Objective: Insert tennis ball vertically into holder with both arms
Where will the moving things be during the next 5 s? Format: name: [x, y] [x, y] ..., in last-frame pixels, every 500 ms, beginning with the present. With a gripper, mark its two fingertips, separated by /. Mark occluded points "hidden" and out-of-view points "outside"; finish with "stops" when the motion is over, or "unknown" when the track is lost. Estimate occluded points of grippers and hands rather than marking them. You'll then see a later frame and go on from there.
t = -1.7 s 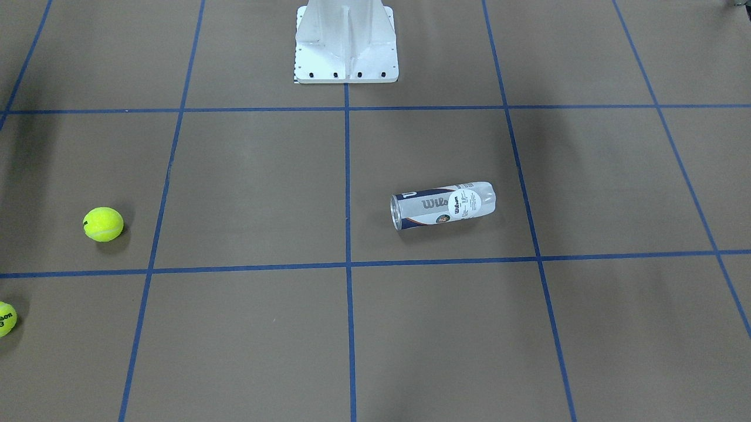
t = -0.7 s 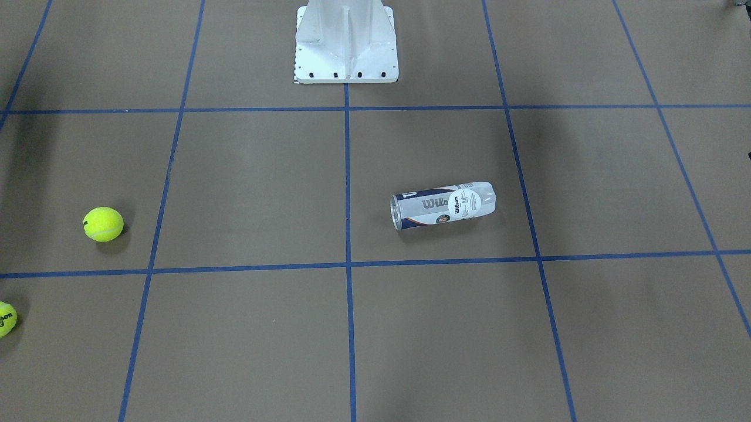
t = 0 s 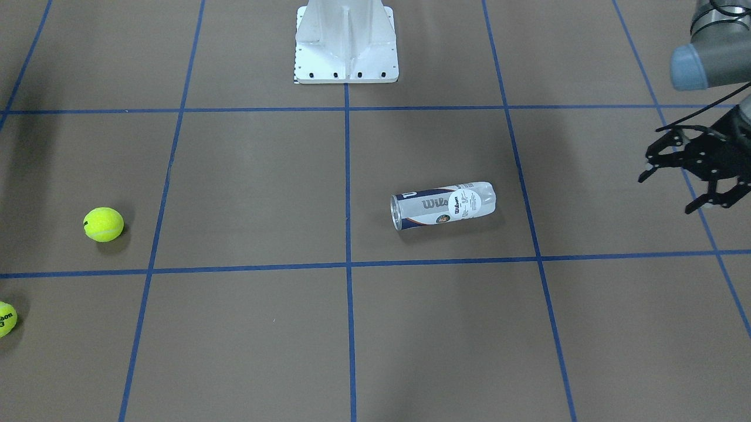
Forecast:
robot's left gripper: [687, 208]/[643, 180] [544, 216]/[513, 180] [453, 204]/[434, 166] [389, 212]/[379, 178] [384, 220]/[379, 186] [391, 223]/[382, 189] [396, 224]/[385, 191] [403, 228]/[393, 195] stops

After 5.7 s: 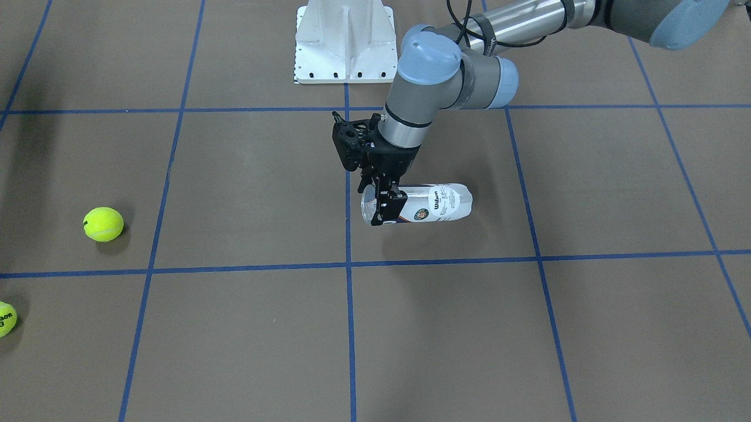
Wilson tennis ball can: [418, 204] [381, 202] [346, 199] [346, 198] stops
robot's left gripper: [373, 222]/[360, 194] [349, 209]/[328, 178] [333, 210]/[302, 177] [350, 207]/[318, 176] [358, 198]/[328, 168] [357, 197]/[328, 167] [356, 193]/[327, 163] stops
robot's right gripper: outside outside outside outside [4, 178]/outside [45, 186]/outside [83, 195]/[37, 198] [102, 210]/[57, 211] [118, 217]/[73, 219] [125, 221]/[81, 223] [130, 227]/[90, 228]

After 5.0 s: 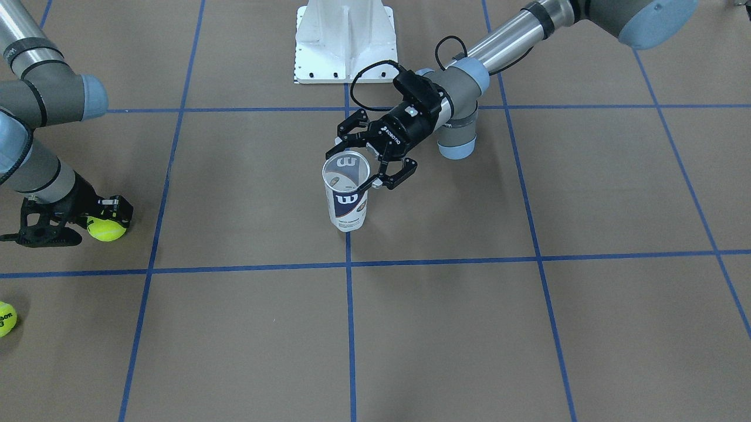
Wilson tennis ball can: [346, 192] [350, 192] [352, 189] [348, 185] [346, 181] [346, 181] stops
yellow tennis ball: [106, 224] [125, 221] [152, 213] [197, 196] [240, 180] [281, 166] [322, 152] [347, 143] [345, 149] [342, 170] [339, 192]
robot's left gripper: [356, 189]/[328, 160] [362, 191]/[334, 163] [362, 187]/[334, 158] [359, 182]/[332, 152] [355, 178]/[329, 149] stops
robot's right gripper: [130, 226]/[88, 228] [131, 224]/[100, 226] [170, 217]/[138, 217] [212, 199]/[180, 197] [264, 179]/[233, 176] [335, 156]/[302, 153] [364, 145]/[331, 143] [365, 143]/[333, 141] [365, 143]/[331, 141] [369, 141]/[324, 138] [311, 142]/[267, 139]

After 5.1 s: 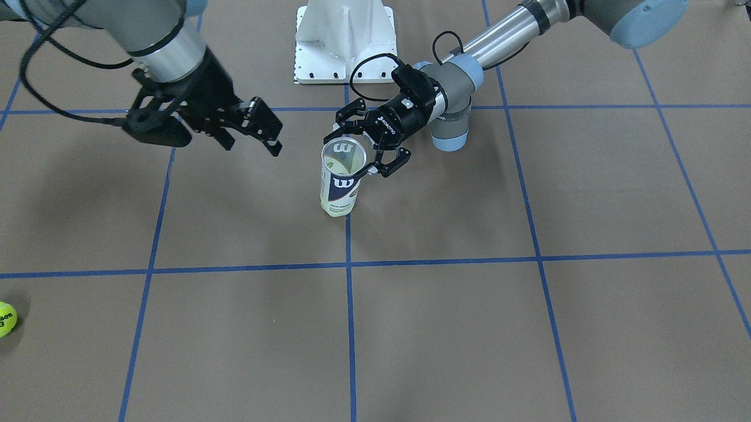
yellow tennis ball: [1, 319] [1, 319] [1, 319] [1, 319] [1, 319] [1, 319] [1, 319] [29, 298] [104, 243] [181, 200] [259, 162]
robot's right gripper: [281, 150]/[238, 146] [140, 208]/[94, 203] [38, 264]/outside outside outside [14, 333]/outside [16, 332]/outside [16, 333]/outside [88, 282]/[57, 272] [245, 183]/[218, 173] [315, 149]/[287, 142]

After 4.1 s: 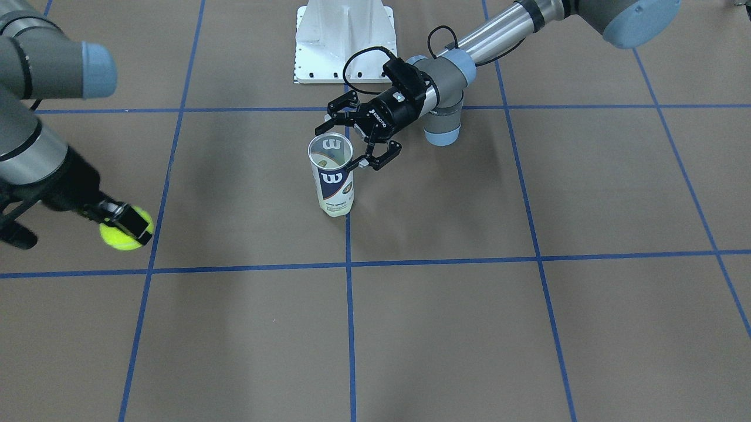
yellow tennis ball: [126, 227] [203, 189] [281, 151] [322, 140] [326, 155] [331, 169] [333, 177] stops
robot's left gripper: [344, 168]/[317, 135] [343, 168]/[316, 135] [342, 167]/[315, 135] [342, 168]/[315, 136] [342, 168]/[316, 137] [342, 168]/[316, 137] [344, 167]/[315, 132] [363, 146]/[332, 107] [446, 154]/[408, 120] [528, 215]/[478, 195] [592, 268]/[535, 258]
robot's right gripper: [139, 246]/[110, 235] [273, 169]/[246, 160] [325, 145]/[296, 139] [339, 141]/[310, 135] [344, 142]/[312, 136] [343, 139]/[302, 131] [272, 161]/[233, 149] [190, 187]/[148, 175] [103, 204]/[53, 195] [36, 219]/outside outside

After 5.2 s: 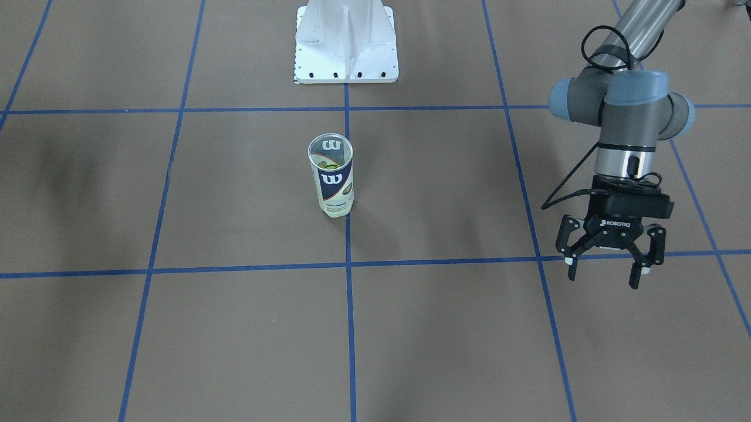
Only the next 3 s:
robot's left gripper: [629, 286]/[571, 278] [675, 275]/[619, 269] [748, 241]/[693, 234] outside/[741, 160] outside outside/[750, 155] outside/[737, 138]

